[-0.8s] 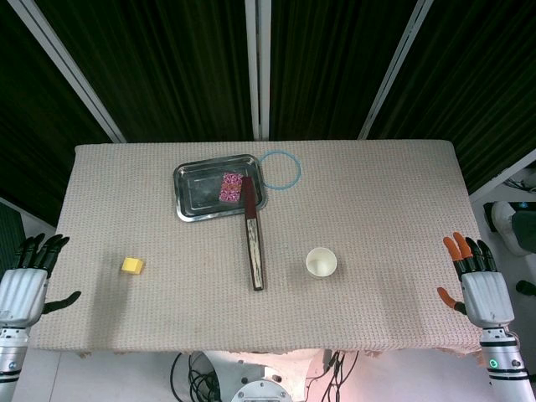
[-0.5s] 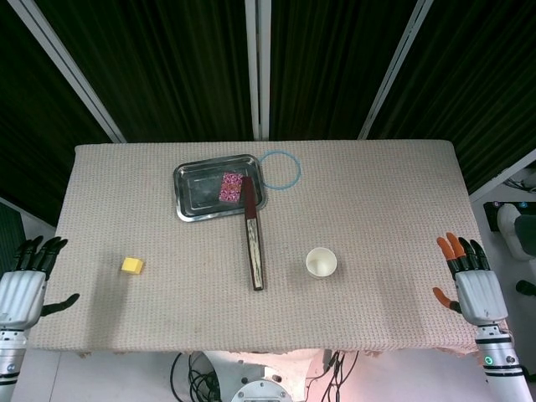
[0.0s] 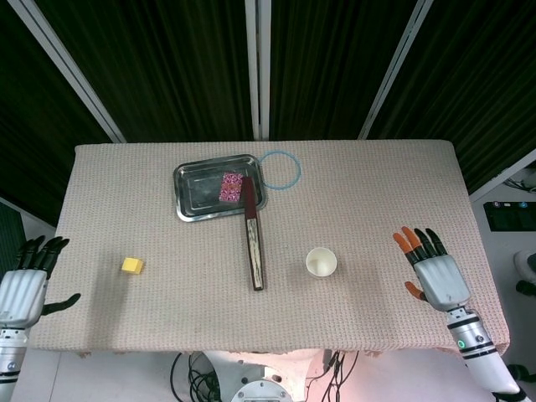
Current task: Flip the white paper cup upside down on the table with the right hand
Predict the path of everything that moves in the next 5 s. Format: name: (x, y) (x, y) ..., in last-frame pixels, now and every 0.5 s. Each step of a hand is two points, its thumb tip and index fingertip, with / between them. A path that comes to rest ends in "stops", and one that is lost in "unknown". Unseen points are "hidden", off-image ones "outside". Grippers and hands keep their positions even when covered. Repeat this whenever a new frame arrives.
white paper cup: (321, 263) (321, 263) hidden hidden hidden (343, 258) (362, 260) (365, 263) (365, 263) hidden hidden
right robot hand: (406, 283)/(395, 234) (337, 269)/(314, 238) (322, 274)/(293, 250) (322, 275)/(302, 255) (327, 274)/(314, 254) (348, 269)/(342, 245) (361, 273)/(357, 231) (365, 275)/(349, 225) (360, 282)/(332, 236) (357, 278)/(335, 245) (352, 274)/(336, 250)

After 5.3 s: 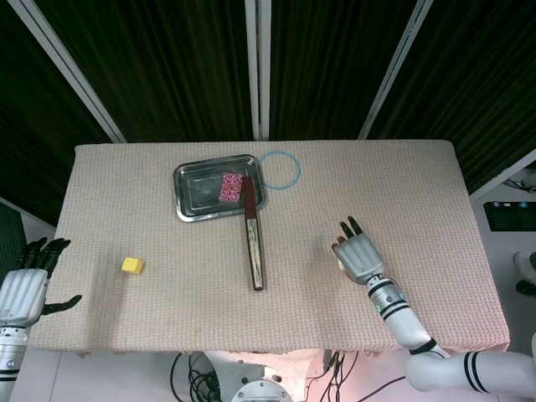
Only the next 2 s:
white paper cup: (357, 260) (325, 252) (316, 259) (324, 265) (330, 266)
right robot hand: (348, 272)/(336, 250) (317, 262)/(319, 247) (314, 263)/(318, 249) (322, 272)/(324, 256) (333, 281)/(334, 224)

